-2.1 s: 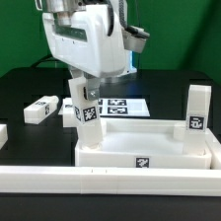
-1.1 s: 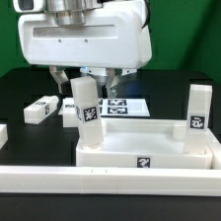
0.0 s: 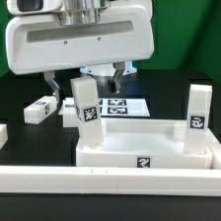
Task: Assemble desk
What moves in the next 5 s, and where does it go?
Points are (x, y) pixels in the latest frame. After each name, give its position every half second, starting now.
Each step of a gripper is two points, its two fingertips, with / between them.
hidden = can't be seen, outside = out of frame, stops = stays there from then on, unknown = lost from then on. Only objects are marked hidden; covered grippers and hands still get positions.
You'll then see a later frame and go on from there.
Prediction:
white desk leg: (87, 113) (88, 113) (90, 113) (91, 114) stops
gripper: (65, 99)/(108, 93) (77, 97)/(96, 95) (79, 97)/(98, 96) (82, 96)/(97, 98) (87, 96)/(96, 100) (78, 95)/(106, 101) (72, 98)/(114, 98) (70, 99)/(114, 96) (73, 101)/(108, 96) (82, 100)/(100, 97) (79, 99)/(99, 98)

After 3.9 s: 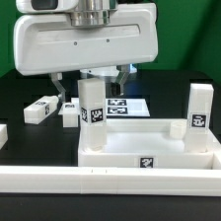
gripper: (70, 101)/(112, 95) (82, 100)/(100, 97) (79, 99)/(99, 97) (81, 98)/(98, 100) (87, 98)/(98, 101) (81, 97)/(103, 102) (73, 99)/(114, 100) (72, 101)/(116, 98) (70, 104)/(110, 97) (81, 102)/(99, 99) (79, 101)/(99, 100)

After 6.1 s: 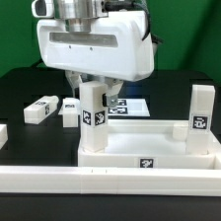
gripper: (82, 99)/(107, 105) (77, 100)/(116, 103) (73, 102)/(117, 102) (72, 106)/(112, 101) (83, 105)/(101, 103) (81, 103)/(100, 102) (81, 104)/(100, 104) (86, 103)/(101, 105) (91, 102)/(101, 107) (85, 99)/(119, 105) (81, 102)/(122, 103)

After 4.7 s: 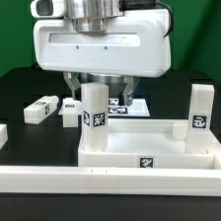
gripper: (83, 100)/(121, 104) (78, 103)/(122, 102) (76, 107)/(117, 102) (81, 106)/(108, 103) (85, 105)/(104, 104) (82, 104)/(101, 104) (84, 103)/(99, 105) (81, 101)/(104, 107) (79, 102)/(117, 106) (75, 104)/(119, 104) (73, 105)/(116, 102)

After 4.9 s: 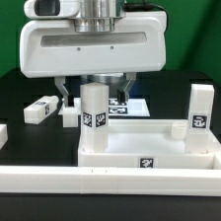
white desk leg: (95, 118) (95, 118) (92, 119) (91, 119) (88, 118) (86, 118) (84, 118) (82, 117) stops
white desk top: (145, 144) (145, 144) (142, 145) (142, 145) (140, 146) (138, 146) (137, 147) (135, 147) stops
white desk leg: (200, 119) (200, 119) (196, 120) (196, 121) (196, 123) (194, 125) (192, 126) (189, 127) stops
gripper: (73, 105)/(117, 102) (72, 107)/(111, 101) (83, 105)/(101, 103) (82, 105)/(100, 103) (77, 104)/(97, 104) (74, 102)/(91, 104) (69, 101)/(93, 106) (76, 86)/(109, 92) (98, 79)/(130, 84) (111, 79)/(139, 86) (113, 80)/(136, 88)

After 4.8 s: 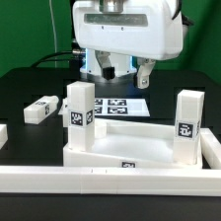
white desk leg: (81, 117) (81, 117) (81, 117) (81, 117) (81, 117) (81, 117) (81, 117) (83, 119) (92, 123) (94, 124) (93, 125)
white desk top: (134, 147) (134, 147) (134, 147) (134, 147) (134, 147) (134, 147) (134, 147) (136, 148) (144, 148) (139, 145) (131, 142)
white desk leg: (188, 127) (188, 127) (188, 127) (188, 127) (188, 127) (188, 127) (188, 127) (192, 127) (201, 124) (198, 120) (191, 116)
gripper: (110, 79)/(138, 86) (120, 87)/(133, 98) (131, 88)/(135, 99) (138, 99)/(143, 112) (138, 105)/(143, 119) (133, 115)/(137, 131) (132, 123)/(137, 140) (130, 127)/(133, 137) (129, 130)/(130, 133) (127, 130)/(128, 132) (108, 127)/(110, 129)

